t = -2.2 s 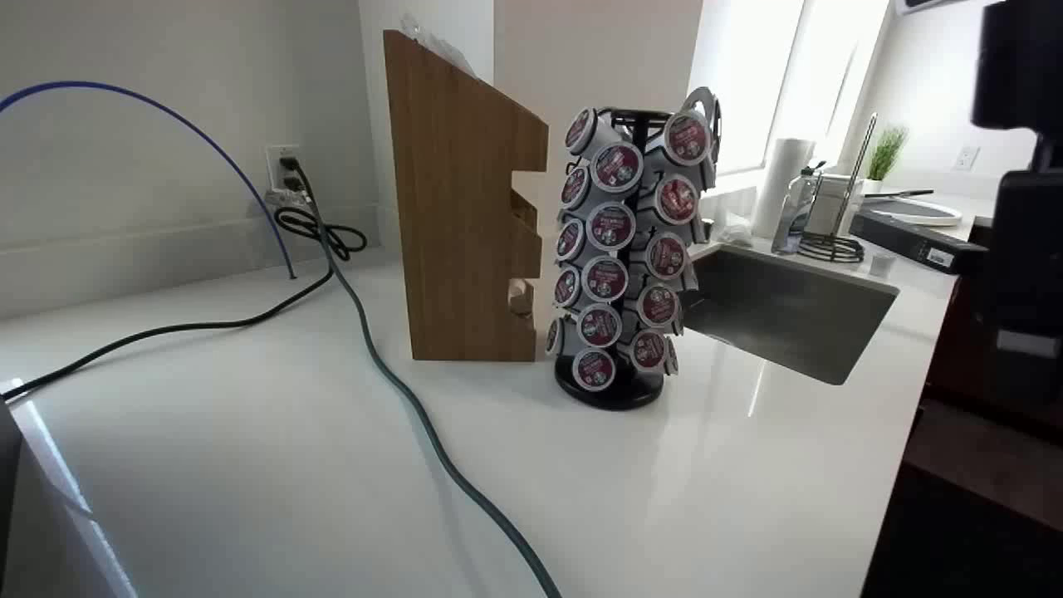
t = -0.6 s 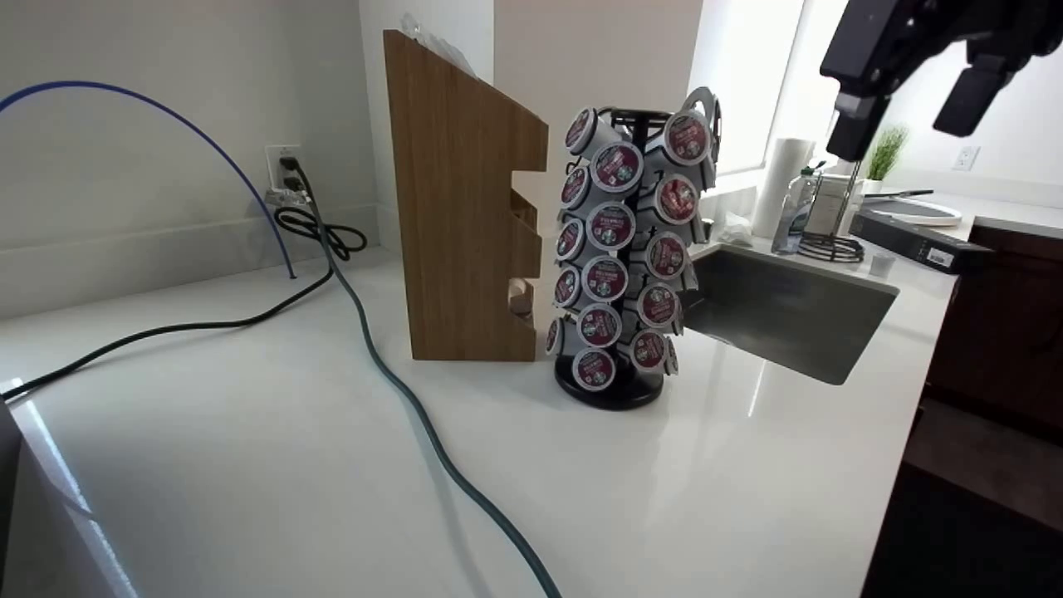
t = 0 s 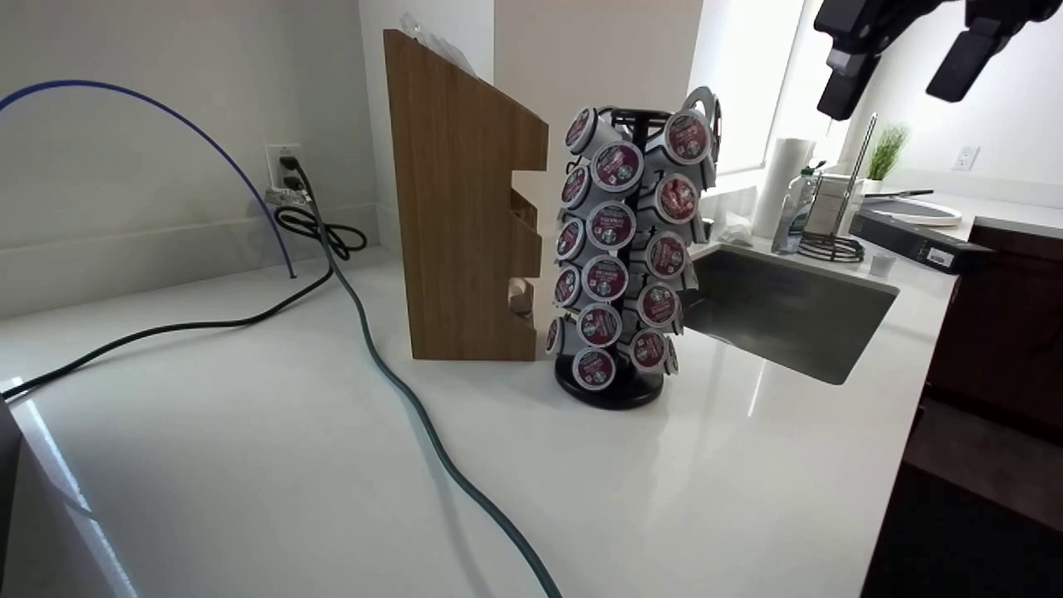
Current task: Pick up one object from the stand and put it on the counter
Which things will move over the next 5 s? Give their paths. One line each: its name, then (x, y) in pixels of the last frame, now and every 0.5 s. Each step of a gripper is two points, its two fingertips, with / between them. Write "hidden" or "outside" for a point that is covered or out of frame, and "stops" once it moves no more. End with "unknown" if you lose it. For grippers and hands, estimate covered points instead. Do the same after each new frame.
gripper: (937, 96)/(835, 114) (815, 65)/(729, 65) (764, 85)/(689, 90) (760, 103)/(686, 109) (759, 105)/(685, 111) (737, 113)/(676, 116) (732, 121)/(674, 124) (727, 127)/(672, 130) (731, 126)/(667, 129) (722, 132)/(658, 134) (722, 127)/(655, 128)

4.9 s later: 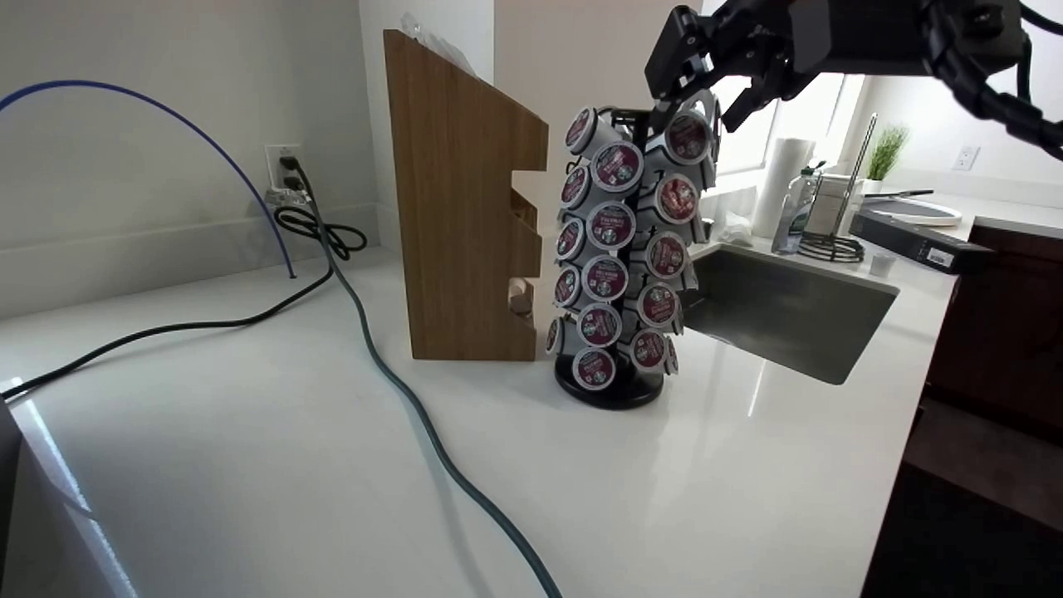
white coffee pod with red lid: (681, 141) (681, 141) (685, 141) (695, 135) (711, 117) (729, 137) (757, 228) (792, 329) (794, 379) (770, 448) (727, 508)
gripper: (723, 126)/(656, 127) (715, 132)/(650, 134) (712, 140)/(664, 143) (725, 131)/(676, 136) (746, 108)/(692, 111) (761, 113)/(705, 104) (803, 221)/(744, 209) (851, 334)/(791, 319) (846, 366)/(783, 353) (819, 440)/(756, 436) (759, 501)/(699, 504)

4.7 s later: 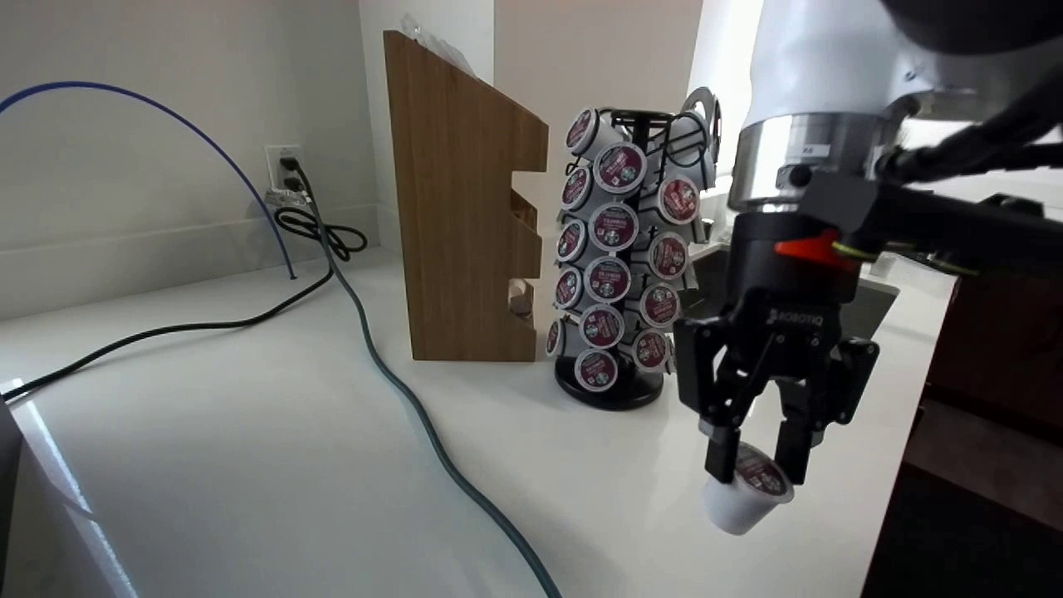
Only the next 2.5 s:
white coffee pod with red lid: (744, 490) (714, 523) (707, 541) stops
gripper: (785, 478)/(723, 478) (747, 514)/(688, 519) (737, 531)/(678, 541) (740, 509)/(639, 526) (762, 377)/(670, 398) (905, 176)/(856, 171)

